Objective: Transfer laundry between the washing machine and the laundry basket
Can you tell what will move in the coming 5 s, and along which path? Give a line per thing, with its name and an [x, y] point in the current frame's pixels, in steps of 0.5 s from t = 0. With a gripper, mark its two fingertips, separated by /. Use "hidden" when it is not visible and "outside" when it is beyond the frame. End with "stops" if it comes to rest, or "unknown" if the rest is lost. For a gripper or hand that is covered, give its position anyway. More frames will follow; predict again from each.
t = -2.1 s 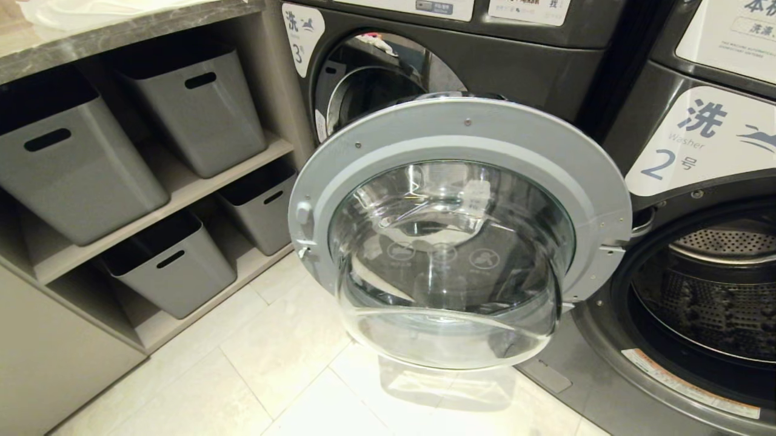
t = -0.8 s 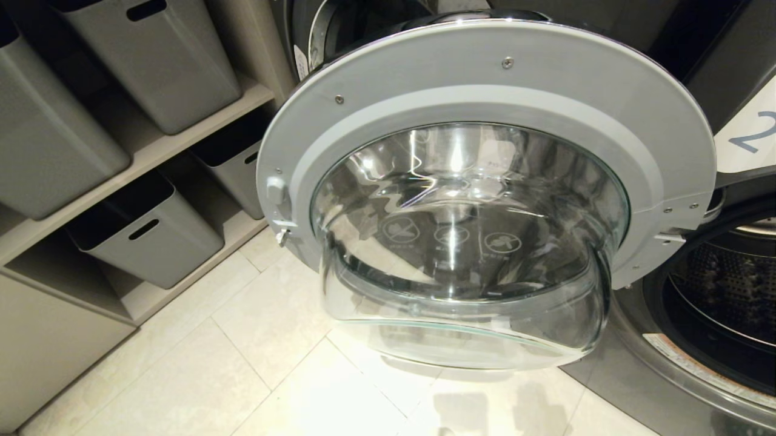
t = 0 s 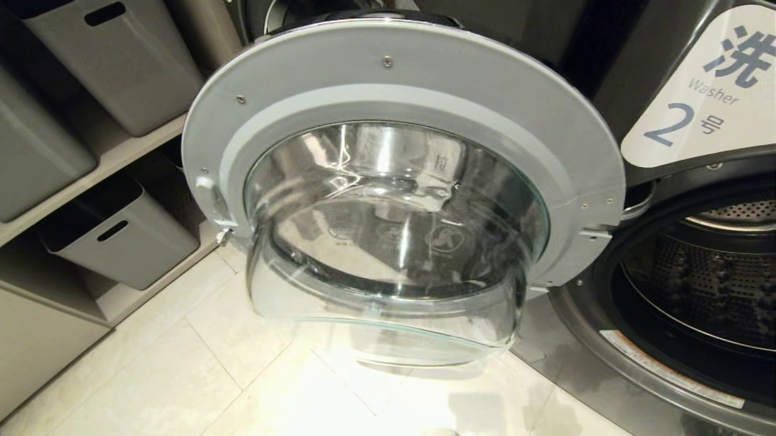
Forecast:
robot's right gripper: outside outside outside [709, 412]/[712, 412] [676, 343]/[695, 348] [651, 304]/[702, 319] [657, 283]/[719, 304] [649, 277]/[710, 301] [627, 247]/[679, 270] [634, 236]/[681, 263] [634, 242]/[676, 272]

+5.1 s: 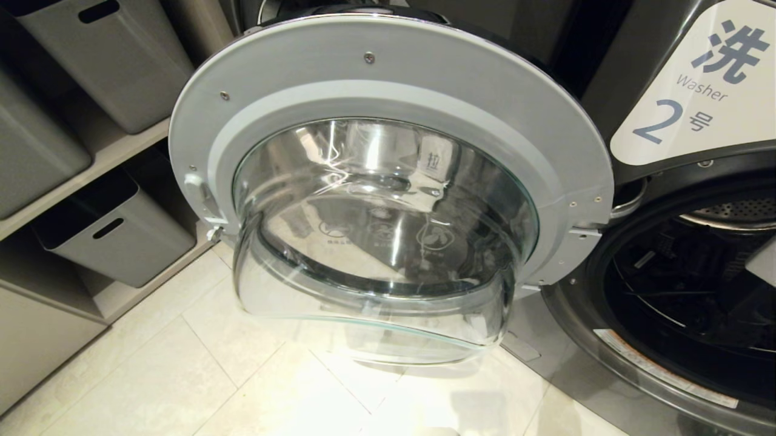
robot's right gripper: [633, 242]/[674, 272] [619, 241]/[658, 269] [615, 245]/[651, 271] [628, 260]/[629, 261] [633, 254]/[635, 255] [671, 249]/[672, 250] [681, 254]/[682, 255] [702, 270]/[704, 271] [669, 262]/[694, 278] [635, 225]/[667, 247] [610, 219]/[642, 242]

